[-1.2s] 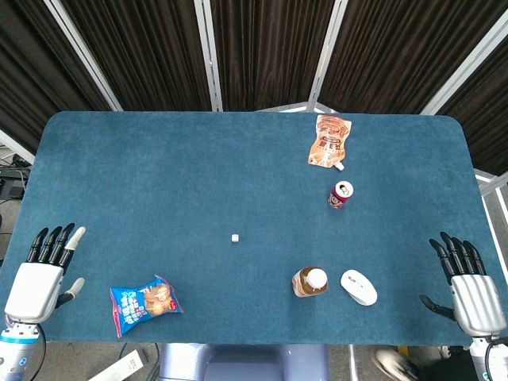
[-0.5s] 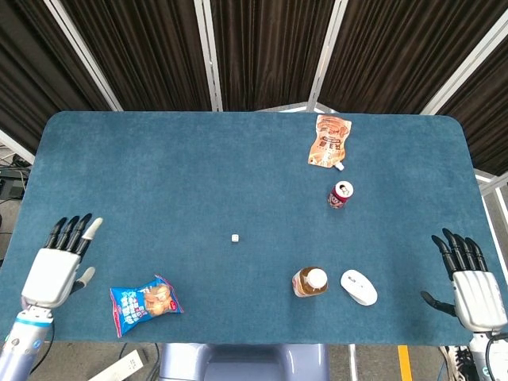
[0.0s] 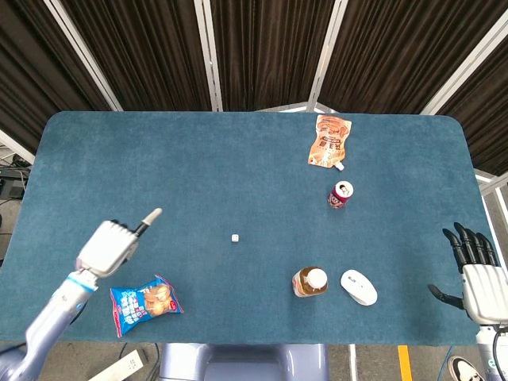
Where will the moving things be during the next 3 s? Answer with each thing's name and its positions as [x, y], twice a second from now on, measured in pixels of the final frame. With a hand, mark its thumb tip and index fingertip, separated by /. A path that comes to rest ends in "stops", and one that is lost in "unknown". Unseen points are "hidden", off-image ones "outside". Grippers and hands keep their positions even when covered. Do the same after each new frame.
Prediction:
small white die: [235, 238] [235, 238] [235, 238] [235, 238] [234, 238] [229, 238] [223, 239]
left robot hand: [133, 248]/[160, 210] [182, 243]/[210, 217] [202, 249]/[229, 228] [211, 255]/[238, 236] [208, 256]/[236, 237] [199, 254]/[229, 233] [192, 250]/[219, 227]
right robot hand: [429, 286]/[444, 229] [440, 283]/[459, 228] [443, 283]/[463, 228] [444, 283]/[465, 227] [443, 283]/[463, 227] [442, 284]/[461, 228] [440, 285]/[458, 229]

